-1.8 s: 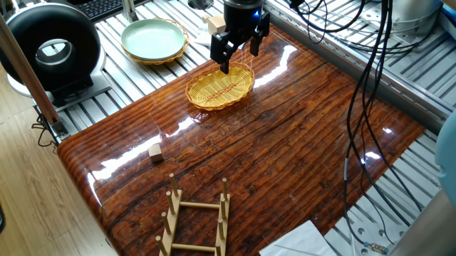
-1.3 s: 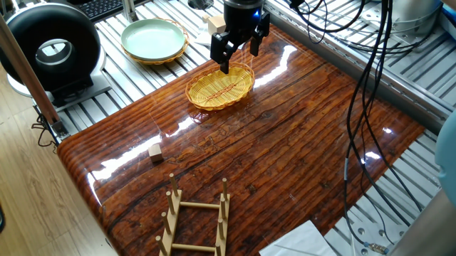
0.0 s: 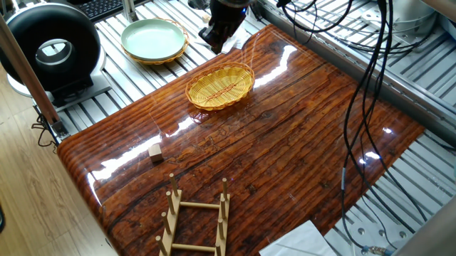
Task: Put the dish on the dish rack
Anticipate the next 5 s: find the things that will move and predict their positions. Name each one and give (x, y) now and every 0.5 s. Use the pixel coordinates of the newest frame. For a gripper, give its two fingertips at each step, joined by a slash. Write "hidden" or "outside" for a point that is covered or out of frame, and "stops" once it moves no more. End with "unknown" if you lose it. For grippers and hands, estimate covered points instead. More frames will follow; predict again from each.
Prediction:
gripper: (215, 52)/(215, 52) (220, 57)/(220, 57) (231, 67)/(231, 66) (237, 68)/(237, 68) (239, 72)/(239, 72) (241, 75)/(241, 73) (240, 81)/(238, 75) (239, 84)/(237, 78) (239, 88)/(237, 80) (240, 92)/(236, 82) (238, 94)/(233, 84)

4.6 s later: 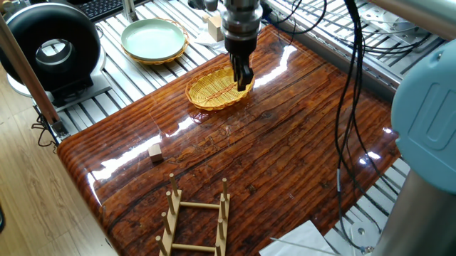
gripper: (240, 92)/(236, 82) (238, 94)/(233, 84) (240, 97)/(234, 87) (241, 97)/(236, 87) (241, 88)/(236, 77) (233, 82)/(229, 71) (227, 81)/(223, 72) (228, 88)/(221, 78) (229, 89)/(221, 80) (235, 89)/(226, 80) (241, 97)/(232, 88)

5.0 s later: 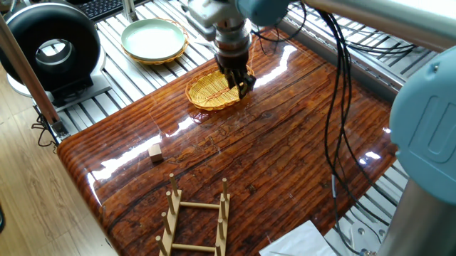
yellow woven basket dish: (220, 87) (220, 87) (219, 87) (217, 80) (216, 73) (216, 71) (220, 87) (214, 105) (212, 117) (217, 130) (221, 141)
gripper: (242, 98)/(232, 88) (246, 104)/(236, 94) (241, 104)/(235, 97) (232, 78)/(232, 78) (228, 64)/(228, 63) (231, 76)/(231, 75) (231, 90)/(231, 89) (221, 107)/(221, 107) (215, 118)/(215, 118) (218, 126)/(218, 126) (224, 134)/(224, 133)

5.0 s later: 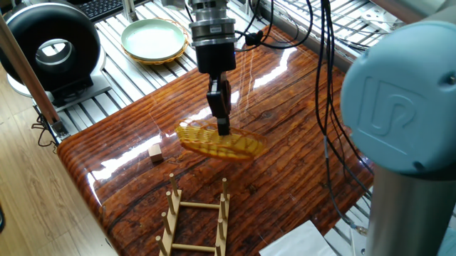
yellow woven basket dish: (221, 141) (219, 151) (216, 161) (232, 153) (230, 149) (228, 146) (226, 142) (223, 140) (225, 128) (223, 123) (211, 127)
gripper: (224, 134)/(224, 134) (220, 140)/(220, 140) (216, 151)/(216, 151) (232, 147)/(232, 146) (239, 141)/(239, 141) (237, 139)/(237, 139) (228, 139)/(229, 139) (225, 138)/(225, 137) (228, 125)/(228, 125) (227, 116)/(227, 116) (215, 116)/(216, 116)

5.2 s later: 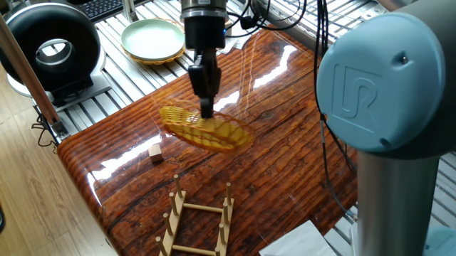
yellow woven basket dish: (206, 128) (190, 133) (180, 142) (180, 147) (190, 151) (194, 154) (192, 158) (186, 163) (183, 167) (182, 171) (185, 175)
gripper: (205, 118)/(206, 118) (187, 122)/(187, 122) (177, 131)/(177, 131) (179, 136)/(179, 136) (188, 139)/(189, 139) (192, 141)/(192, 141) (188, 143)/(188, 143) (181, 145)/(182, 145) (180, 148)/(181, 148) (181, 155)/(181, 155) (185, 160)/(186, 160)

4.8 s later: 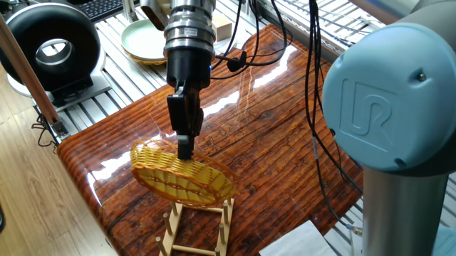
yellow woven basket dish: (184, 174) (186, 176) (189, 178) (191, 178) (191, 178) (190, 178) (191, 178) (193, 178) (195, 178) stops
gripper: (183, 158)/(183, 158) (187, 161)/(187, 162) (191, 165)/(191, 165) (193, 166)/(194, 166) (195, 167)/(196, 167) (196, 167)/(196, 167) (197, 167)/(197, 167) (201, 166)/(201, 166) (204, 166)/(204, 166) stops

